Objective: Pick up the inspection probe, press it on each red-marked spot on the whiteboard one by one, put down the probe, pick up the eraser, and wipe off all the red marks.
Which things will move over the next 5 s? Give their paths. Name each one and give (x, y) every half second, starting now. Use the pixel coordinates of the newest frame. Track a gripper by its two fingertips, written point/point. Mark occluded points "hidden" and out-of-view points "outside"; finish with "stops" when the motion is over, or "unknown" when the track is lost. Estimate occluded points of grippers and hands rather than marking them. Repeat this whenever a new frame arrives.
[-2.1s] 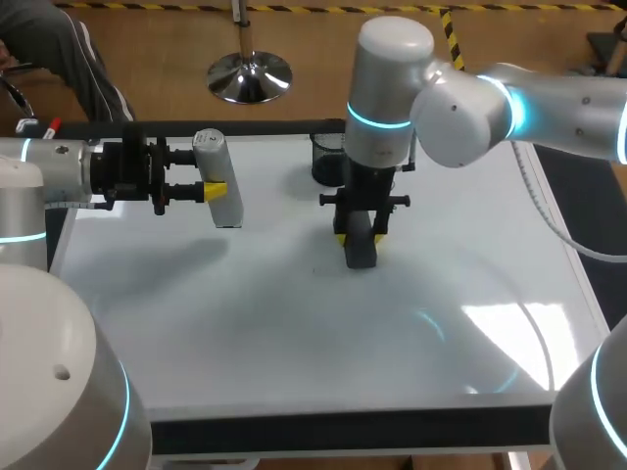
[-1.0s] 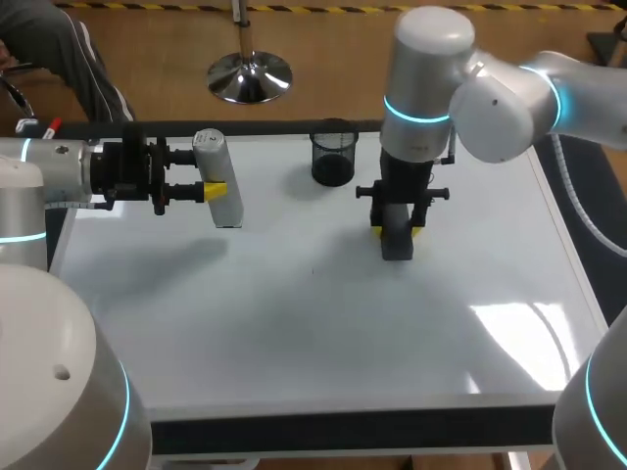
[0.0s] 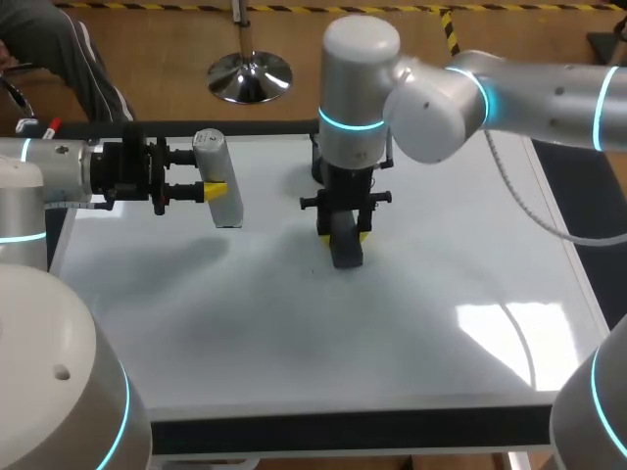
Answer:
dark grey eraser: (344, 238) (359, 237) (387, 236) (411, 239) (436, 243) (461, 252) (475, 261) (479, 264) stops
robot's right gripper: (331, 244)/(355, 242) (343, 246)/(368, 245) (374, 243)/(399, 243) (397, 245)/(423, 245) (416, 249)/(442, 248) (447, 257)/(473, 256) (458, 267)/(484, 266) (463, 270)/(489, 270) (454, 261)/(502, 262) (456, 248)/(505, 250) (458, 239)/(508, 241)

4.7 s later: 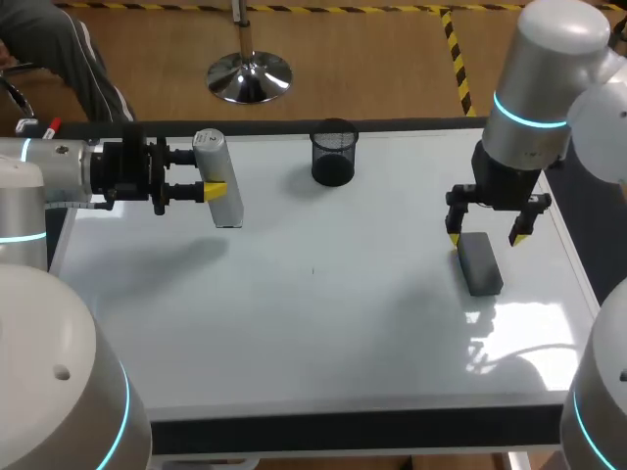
grey cylindrical inspection probe: (218, 178) (218, 178) (220, 175) (225, 167) (238, 140) (257, 114) (281, 92) (304, 77) (324, 77) (338, 73) (340, 78)
robot's left gripper: (224, 161)/(226, 182) (224, 161)/(226, 182) (224, 161)/(226, 182) (230, 151)/(231, 172) (241, 122)/(240, 143) (265, 97)/(265, 116) (288, 74)/(287, 93) (312, 62)/(311, 80) (333, 62)/(331, 80) (346, 57)/(345, 74) (351, 62)/(349, 79)

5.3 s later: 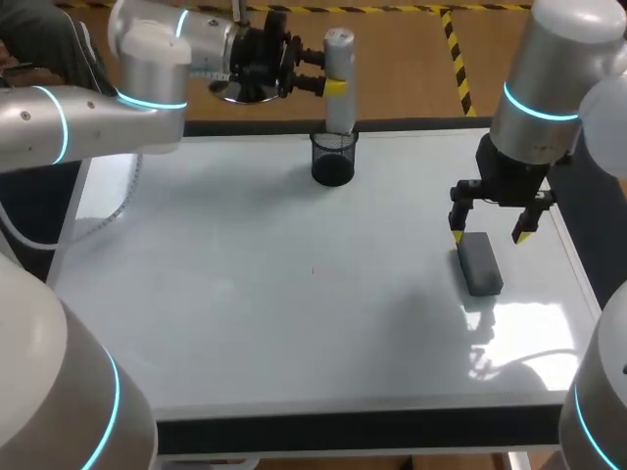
grey cylindrical inspection probe: (340, 82) (332, 86) (334, 92) (336, 98) (339, 105) (339, 112) (335, 116) (336, 121) (336, 126) (335, 130) (334, 131)
robot's left gripper: (348, 66)/(346, 83) (341, 70)/(338, 87) (338, 76)/(337, 92) (344, 84)/(342, 100) (347, 90)/(346, 107) (347, 96)/(346, 112) (341, 100)/(340, 116) (344, 105)/(342, 121) (344, 108)/(343, 125) (342, 114)/(341, 131) (341, 115)/(340, 132)

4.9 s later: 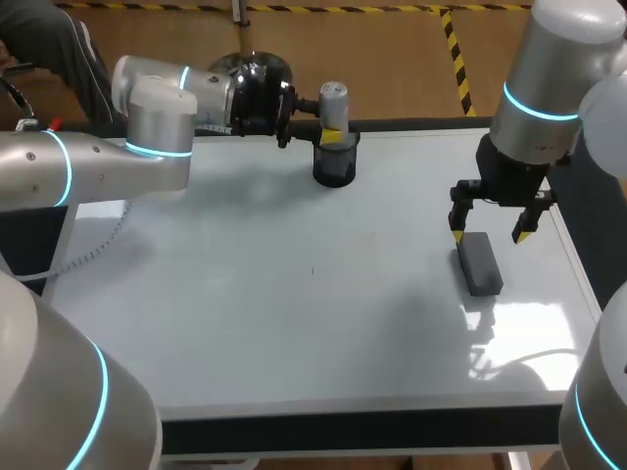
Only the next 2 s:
robot's left gripper: (341, 114)/(340, 132) (341, 114)/(340, 132) (342, 103)/(340, 132) (333, 92)/(330, 122) (315, 87)/(313, 117)

